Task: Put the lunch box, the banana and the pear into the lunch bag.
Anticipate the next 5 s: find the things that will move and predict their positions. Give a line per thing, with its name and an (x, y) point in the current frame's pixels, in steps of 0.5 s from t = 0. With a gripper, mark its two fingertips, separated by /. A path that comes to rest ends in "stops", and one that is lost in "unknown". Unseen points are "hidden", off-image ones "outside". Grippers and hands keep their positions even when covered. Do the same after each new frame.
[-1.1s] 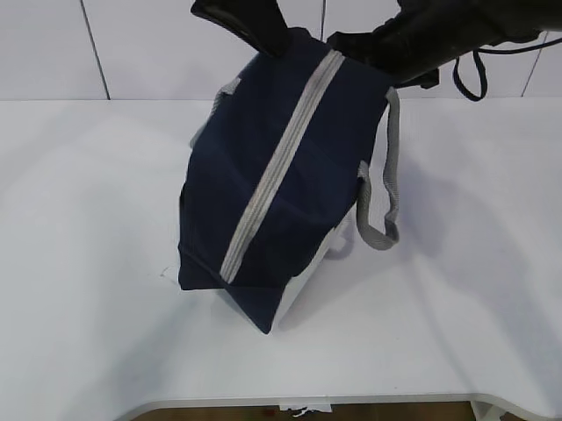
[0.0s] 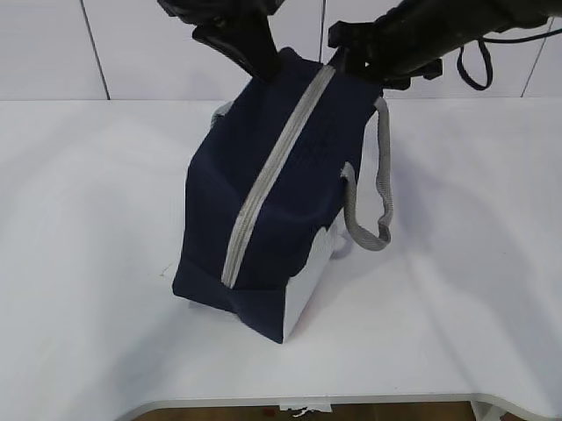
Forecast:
navy and white lunch bag: (276, 192) (263, 200) (259, 202) stops
robot's left gripper: (271, 70)/(271, 70) (255, 89)/(255, 89) (237, 99)/(257, 104) (207, 36)/(238, 41) outside outside outside stops
robot's right gripper: (329, 77)/(356, 84) (336, 54)/(364, 56) (366, 39)/(396, 39) outside outside outside outside outside stops

